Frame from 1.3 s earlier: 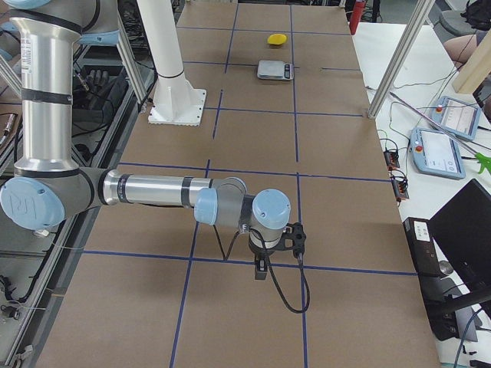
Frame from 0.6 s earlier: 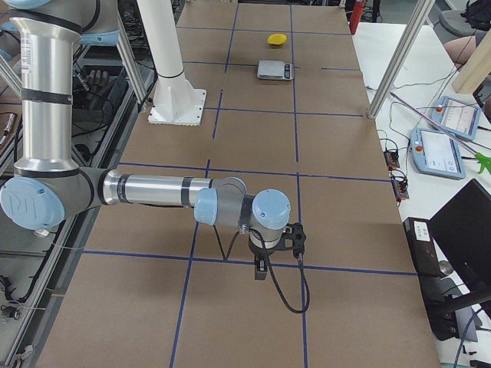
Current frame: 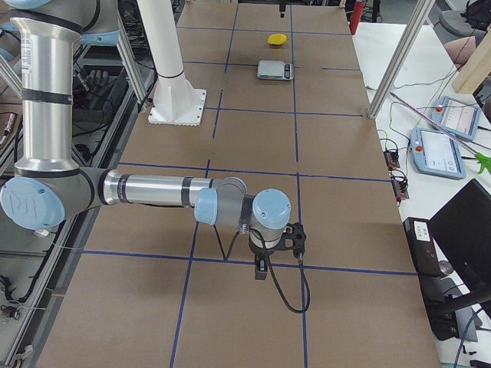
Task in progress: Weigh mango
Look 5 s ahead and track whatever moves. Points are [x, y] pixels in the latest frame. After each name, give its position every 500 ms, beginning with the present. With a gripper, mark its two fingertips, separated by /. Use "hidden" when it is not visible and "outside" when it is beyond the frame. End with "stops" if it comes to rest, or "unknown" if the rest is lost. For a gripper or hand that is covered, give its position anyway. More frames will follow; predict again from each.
yellow mango: [277, 39] [277, 39] [277, 39] [277, 40] [280, 43] [282, 47] [282, 51] [281, 56] [281, 61] stops
robot's left gripper: [279, 16]/[280, 21] [278, 28]/[279, 35] [277, 36]/[278, 43] [275, 41]/[276, 47] [278, 39]/[278, 44] [281, 46]/[283, 51] [277, 59]/[280, 64] [279, 61]/[281, 66] [278, 62]/[280, 68] [281, 51]/[285, 58] [289, 25]/[291, 32]

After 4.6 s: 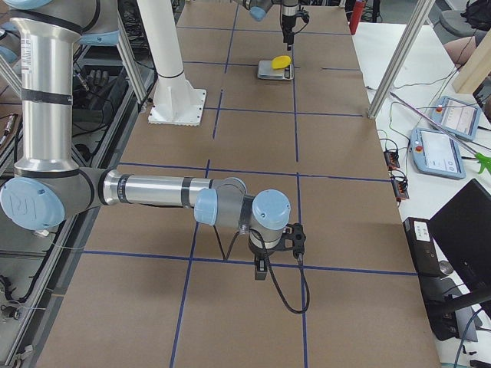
robot's left gripper: [284, 46]/[287, 53] [289, 21]/[290, 28] [286, 2]/[285, 9] outside stops

